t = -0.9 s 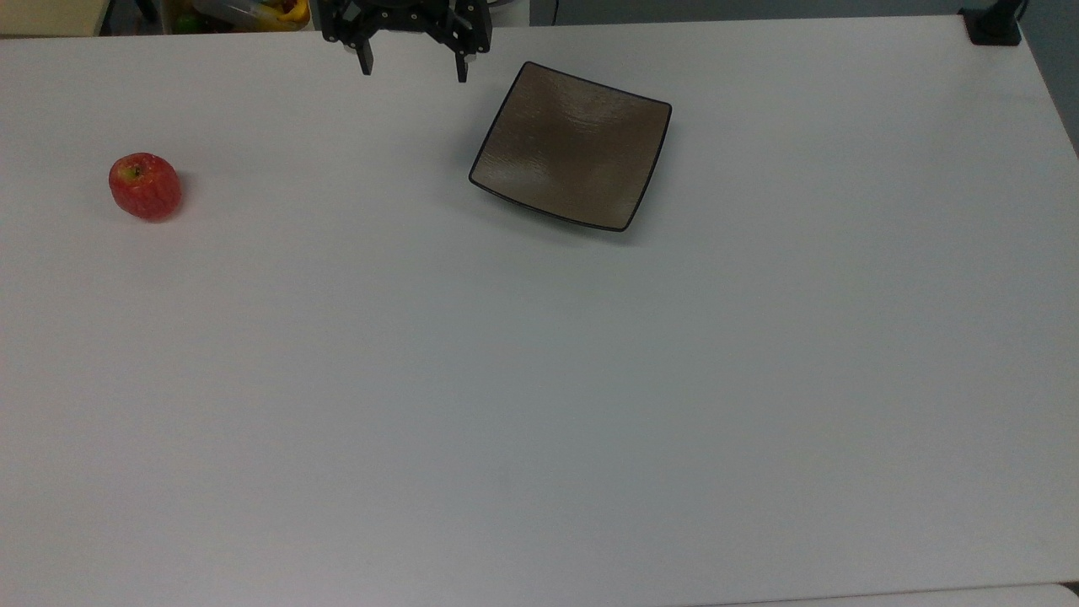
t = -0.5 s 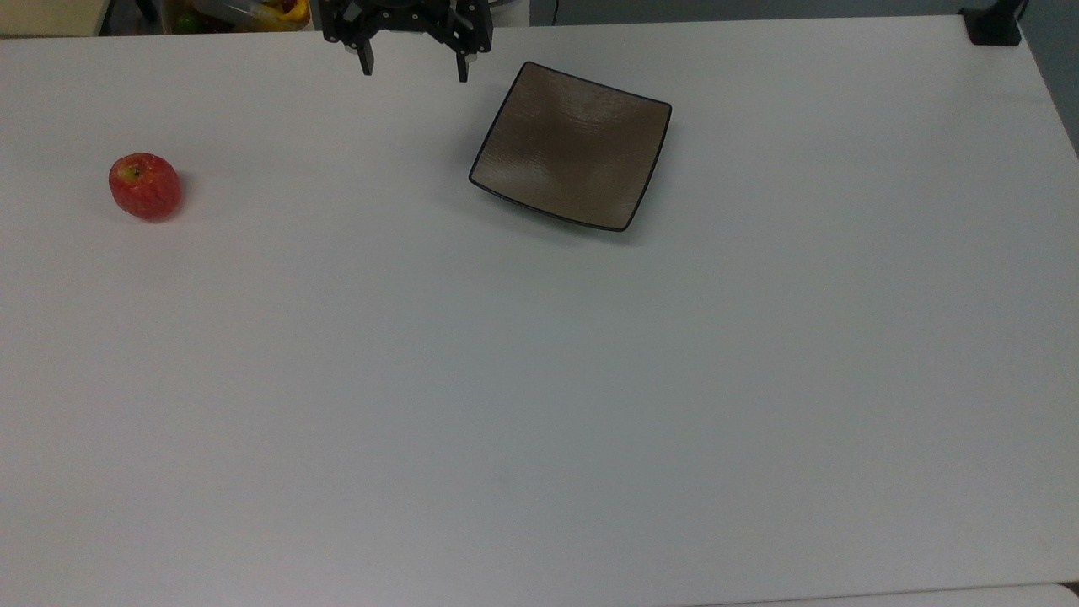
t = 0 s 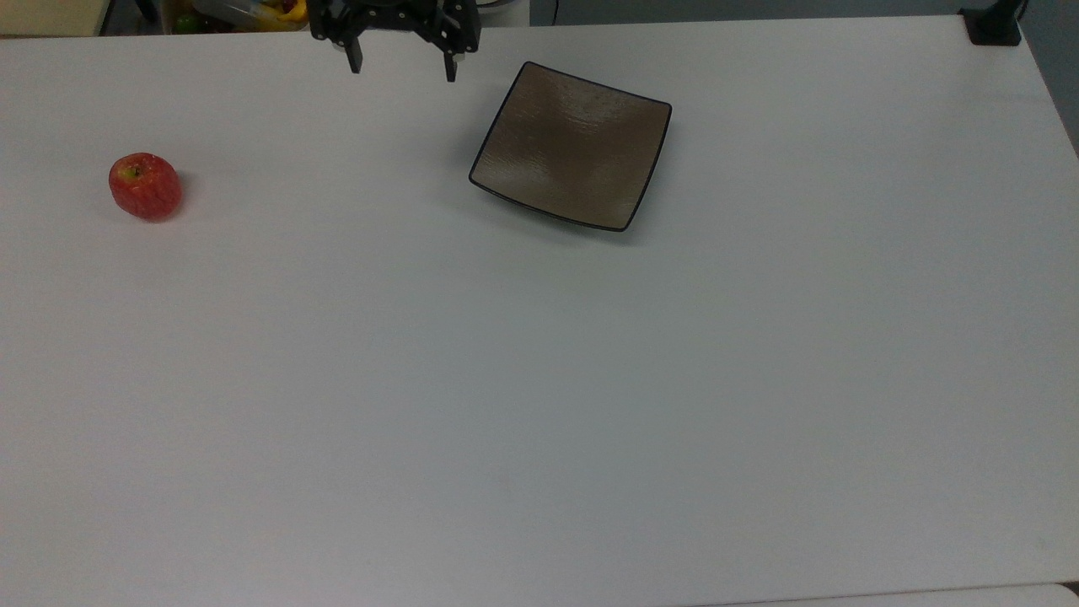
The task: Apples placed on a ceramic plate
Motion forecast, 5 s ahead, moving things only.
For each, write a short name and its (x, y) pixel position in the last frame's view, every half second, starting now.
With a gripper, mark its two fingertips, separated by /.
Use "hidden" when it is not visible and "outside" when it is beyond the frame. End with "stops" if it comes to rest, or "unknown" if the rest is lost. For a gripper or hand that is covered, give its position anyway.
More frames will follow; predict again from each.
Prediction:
red apple: (145, 187) (145, 187) (145, 187) (145, 187) (144, 186) (142, 185) (140, 205) (281, 220) (447, 164) (549, 127) (584, 131)
gripper: (360, 67)/(446, 74) (216, 60)/(295, 83) (98, 107)/(163, 143) (105, 157)/(166, 192) (111, 171)/(165, 199) (113, 175)/(159, 200) (97, 185)/(143, 213) (251, 216)/(302, 240) (418, 156)/(475, 170) (527, 116)/(581, 120) (563, 127)/(613, 127)

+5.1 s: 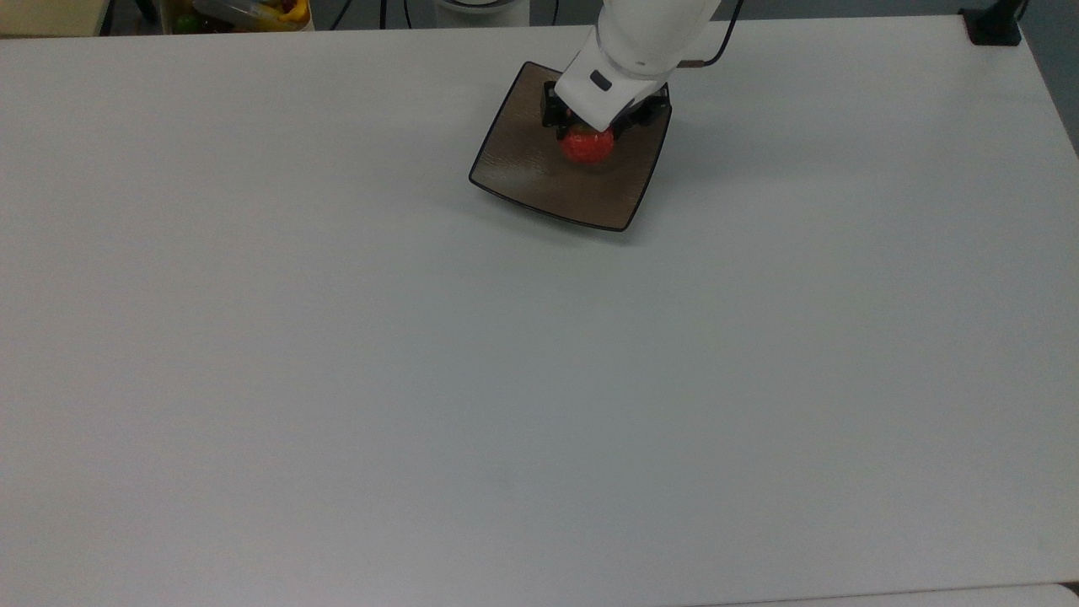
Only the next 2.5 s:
gripper: (565, 134)/(614, 134) (553, 143)/(621, 143) (523, 142)/(596, 146) (404, 116)/(488, 136) (341, 72)/(423, 93) (369, 93)/(450, 110)

